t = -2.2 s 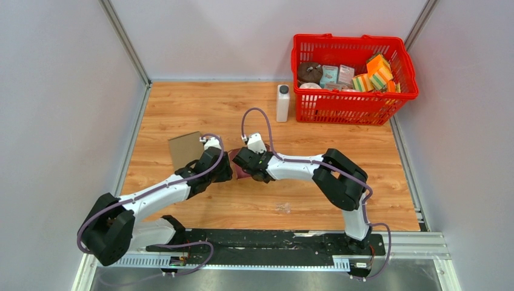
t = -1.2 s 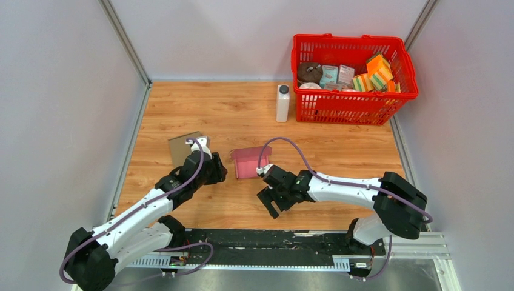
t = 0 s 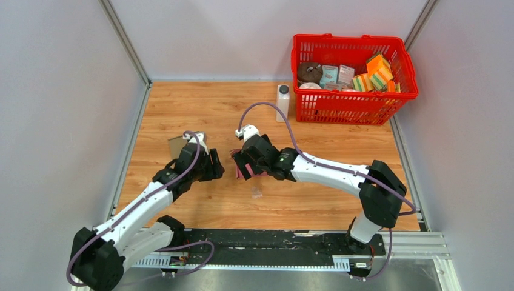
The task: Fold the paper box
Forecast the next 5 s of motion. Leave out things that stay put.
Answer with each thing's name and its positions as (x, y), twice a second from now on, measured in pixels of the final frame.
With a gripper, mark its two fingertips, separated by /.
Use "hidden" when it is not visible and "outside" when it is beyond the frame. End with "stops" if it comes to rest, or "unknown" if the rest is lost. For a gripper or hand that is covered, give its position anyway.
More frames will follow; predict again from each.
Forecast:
small clear plastic bag: (257, 191) (256, 197) hidden hidden hidden (251, 167) stops
robot's left gripper: (211, 171)/(224, 169) (220, 158)/(231, 158) (212, 168)/(223, 167) (212, 169)/(223, 168) (223, 153)/(234, 153) (227, 153)/(235, 154) (229, 153)/(237, 155) (235, 152)/(236, 152) (237, 148)/(237, 148) (237, 155)/(237, 155) (239, 160)/(239, 160)
robot's right gripper: (244, 169)/(263, 156) (261, 178)/(277, 167) (250, 199)/(261, 190) (253, 183)/(254, 182) (263, 156)/(277, 147) (265, 152)/(271, 147) (267, 151)/(273, 147) (270, 150)/(271, 149) (268, 146)/(268, 146) (268, 153)/(268, 153) (269, 158)/(269, 158)

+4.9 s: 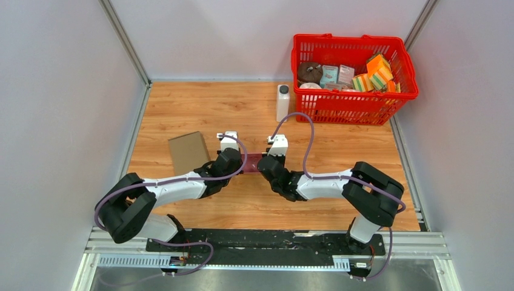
robot's left gripper: (238, 159)/(238, 159) (236, 167)/(236, 167) (234, 171)/(235, 171) (241, 142)/(242, 142) (247, 170)/(247, 170) (243, 172)/(246, 172) (238, 154)/(244, 152) (234, 161)/(240, 160) (235, 161)/(238, 161) (231, 166)/(240, 163) (234, 164)/(245, 159)
robot's right gripper: (269, 156)/(269, 156) (270, 167)/(276, 166) (274, 160)/(295, 161) (263, 159)/(274, 160) (266, 173)/(274, 174) (266, 171)/(277, 172) (264, 162)/(270, 163) (265, 164)/(273, 165) (264, 166)/(273, 167) (265, 165)/(269, 165) (268, 163)/(270, 164)

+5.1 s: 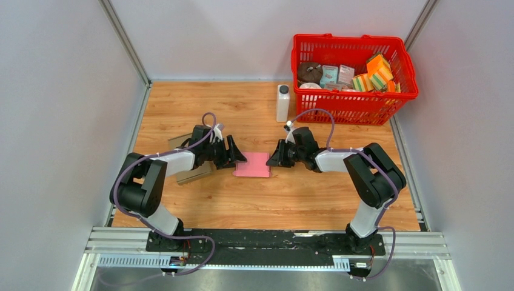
pink paper box: (252, 165) (256, 164) (262, 164) (265, 164) (265, 164) (265, 168) (267, 172) (270, 176) (273, 179) stops
robot's left gripper: (235, 164)/(246, 159) (243, 167)/(252, 162) (250, 165)/(253, 162) (252, 167)/(255, 164) (250, 171)/(252, 167) (251, 168)/(252, 165) (240, 174)/(244, 169) (230, 160)/(237, 160) (241, 155)/(248, 156) (253, 154)/(258, 156) (258, 158)/(262, 162)
robot's right gripper: (268, 163)/(270, 163) (272, 161)/(274, 161) (276, 160)/(285, 161) (255, 181)/(270, 162) (260, 177)/(270, 160) (266, 171)/(270, 164) (268, 173)/(272, 168) (268, 183)/(271, 179) stops

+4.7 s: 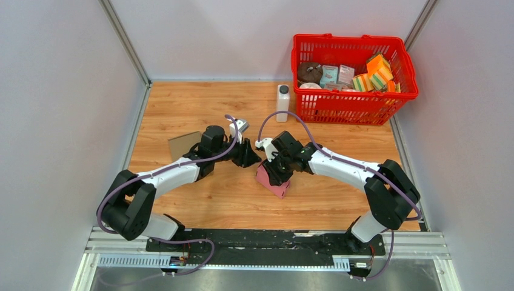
pink paper box: (274, 180) (274, 180) (274, 181) (273, 182) (273, 182) (273, 182) (273, 182) (271, 181) (271, 174) (269, 171) (267, 171)
robot's left gripper: (255, 154)/(261, 158) (259, 159)/(262, 162) (263, 161)/(263, 161) (262, 162)/(262, 162) (262, 163)/(262, 163) (262, 164)/(262, 164) (261, 164)/(261, 164) (258, 166)/(258, 166) (254, 167)/(254, 167) (251, 170)/(252, 170) (249, 161)/(253, 163)
robot's right gripper: (271, 184)/(275, 180) (271, 183)/(274, 180) (271, 184)/(274, 180) (271, 185)/(275, 181) (271, 185)/(274, 182) (270, 186)/(274, 182) (270, 186)/(274, 182) (270, 185)/(273, 181) (270, 178)/(273, 173) (269, 175)/(272, 170) (265, 175)/(268, 171)

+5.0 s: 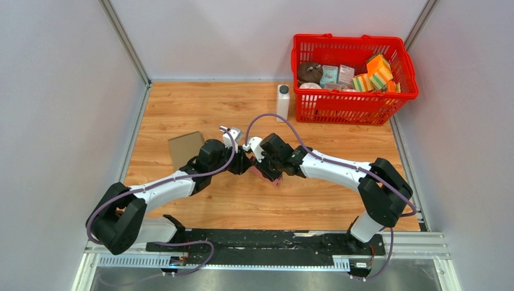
robot's right gripper: (265, 176)/(268, 171) (264, 176)/(267, 172) (263, 176)/(266, 172) (262, 175)/(264, 171) (261, 176)/(265, 168) (259, 175)/(271, 163) (277, 170)/(288, 167) (277, 176)/(284, 174) (277, 176)/(278, 176) stops

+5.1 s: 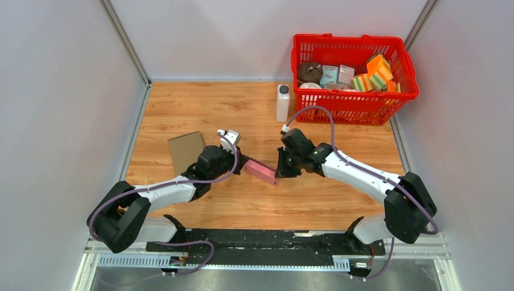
robot's left gripper: (248, 158)/(248, 158) (248, 158)/(248, 158) (248, 158)/(248, 158) (248, 158)/(248, 158) (248, 158)/(248, 158) (245, 164)/(249, 165) (235, 159)/(242, 158) (242, 158)/(247, 155) (243, 157)/(244, 156) (240, 159)/(244, 157) (241, 162)/(247, 160)
robot's right gripper: (276, 176)/(276, 176) (276, 175)/(278, 174) (271, 173)/(286, 165) (259, 181)/(270, 164) (263, 175)/(268, 166) (265, 172)/(267, 167) (262, 171)/(265, 166) stops

